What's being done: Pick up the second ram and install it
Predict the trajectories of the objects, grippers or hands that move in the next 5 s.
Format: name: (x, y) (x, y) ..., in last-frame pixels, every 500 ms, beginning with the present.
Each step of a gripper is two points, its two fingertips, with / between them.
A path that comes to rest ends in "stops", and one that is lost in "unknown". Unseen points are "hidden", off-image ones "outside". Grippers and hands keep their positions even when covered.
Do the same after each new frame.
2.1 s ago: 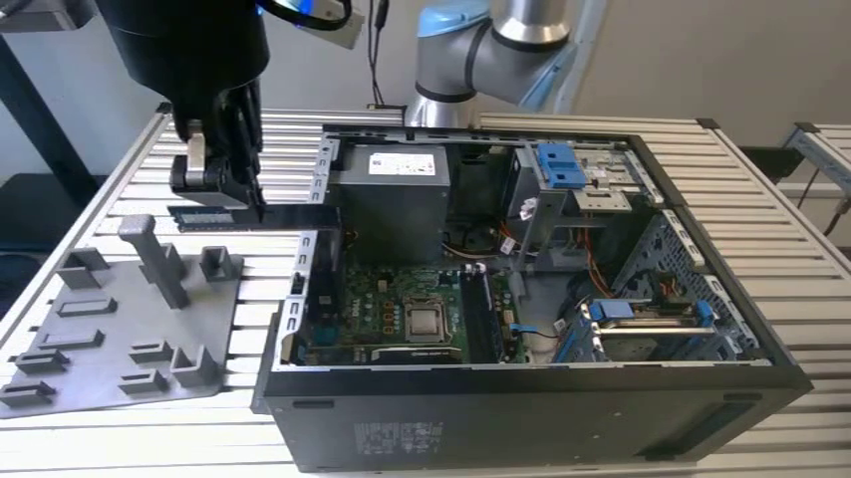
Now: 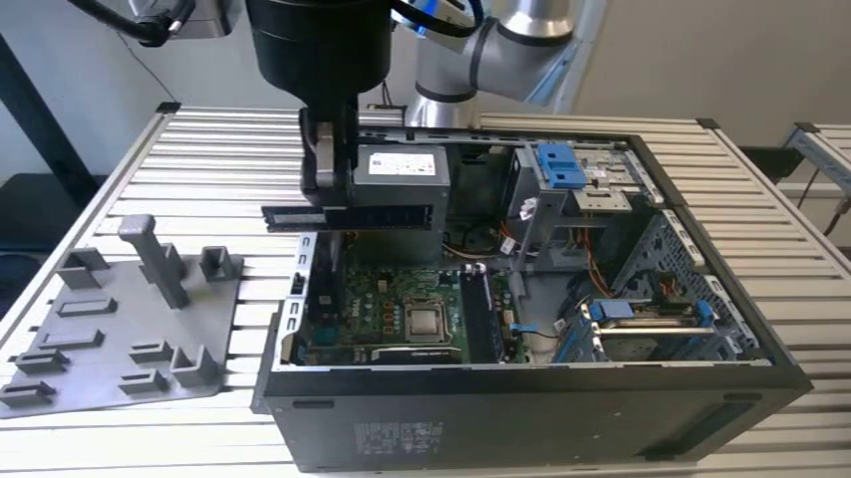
black RAM stick: (348, 218) (373, 219) (402, 220) (427, 221) (451, 222) (474, 224) (497, 226) (513, 225) (523, 224) stops
gripper: (338, 214)/(338, 217) (365, 214)/(365, 218) (392, 216)/(392, 220) (418, 217)/(419, 221) (443, 219)/(444, 222) (467, 220)/(468, 224) (489, 221)/(490, 225) (508, 222)/(509, 226) (517, 222)/(518, 226) stops

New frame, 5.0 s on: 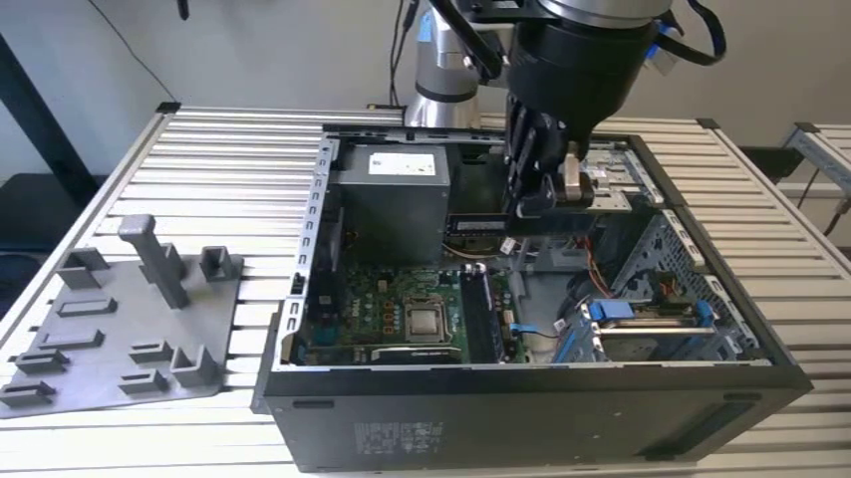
black RAM stick: (523, 224) (520, 212) (517, 203) (515, 195) stops
gripper: (517, 221)/(518, 225) (514, 209)/(515, 212) (510, 197)/(511, 201) (509, 192)/(510, 195) (509, 192)/(510, 195) (507, 185)/(507, 188) stops

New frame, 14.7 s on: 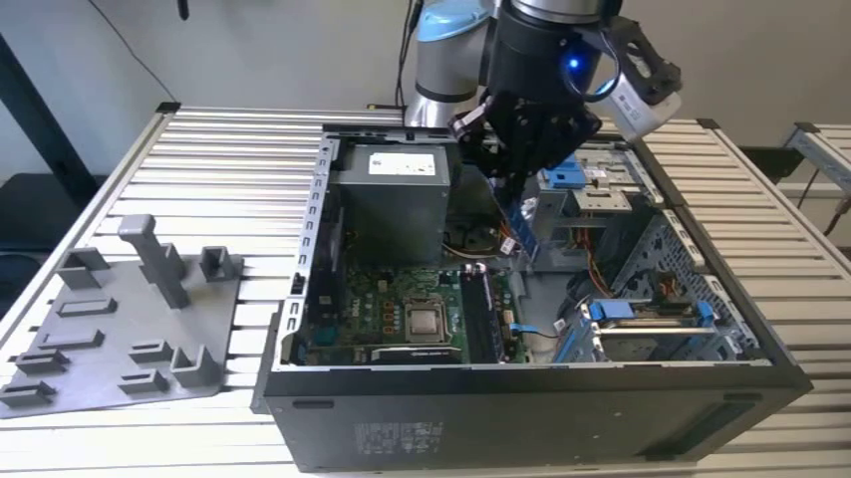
black RAM stick: (511, 212) (511, 213) (511, 215) (512, 216) (512, 217) (512, 218) (512, 219) (514, 221) (514, 226) (513, 231) (512, 236)
gripper: (510, 198)/(506, 199) (510, 200)/(506, 200) (511, 201)/(506, 201) (511, 202)/(507, 202) (512, 202)/(507, 202) (512, 202)/(507, 202) (513, 203)/(508, 203) (515, 205)/(511, 205) (514, 210)/(510, 210) (513, 217)/(509, 217) (512, 224)/(508, 224)

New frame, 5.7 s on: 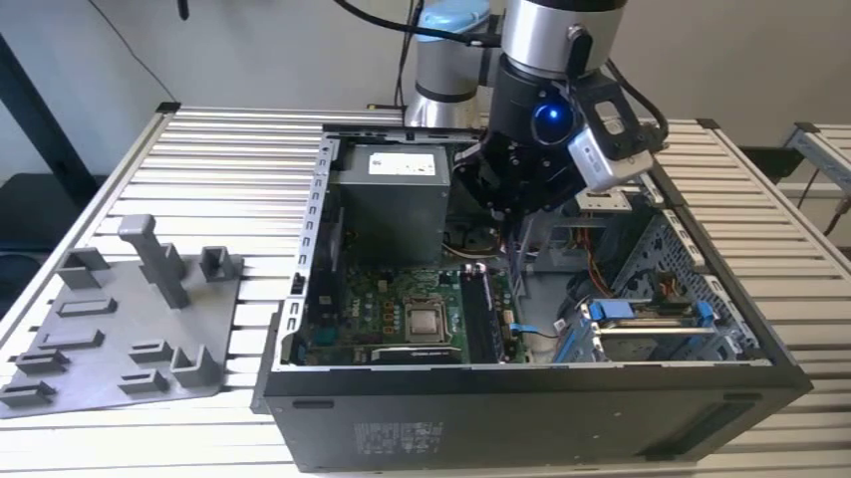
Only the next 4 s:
black RAM stick: (511, 244) (510, 253) (507, 261) (503, 268) (498, 273) (493, 278) (489, 283) (487, 288) (484, 292)
gripper: (511, 233)/(507, 233) (511, 239)/(507, 239) (509, 246)/(505, 246) (503, 251)/(499, 251) (498, 255)/(495, 255) (494, 260)/(491, 260) (490, 265)/(486, 265) (488, 270)/(485, 270) (487, 274)/(483, 274)

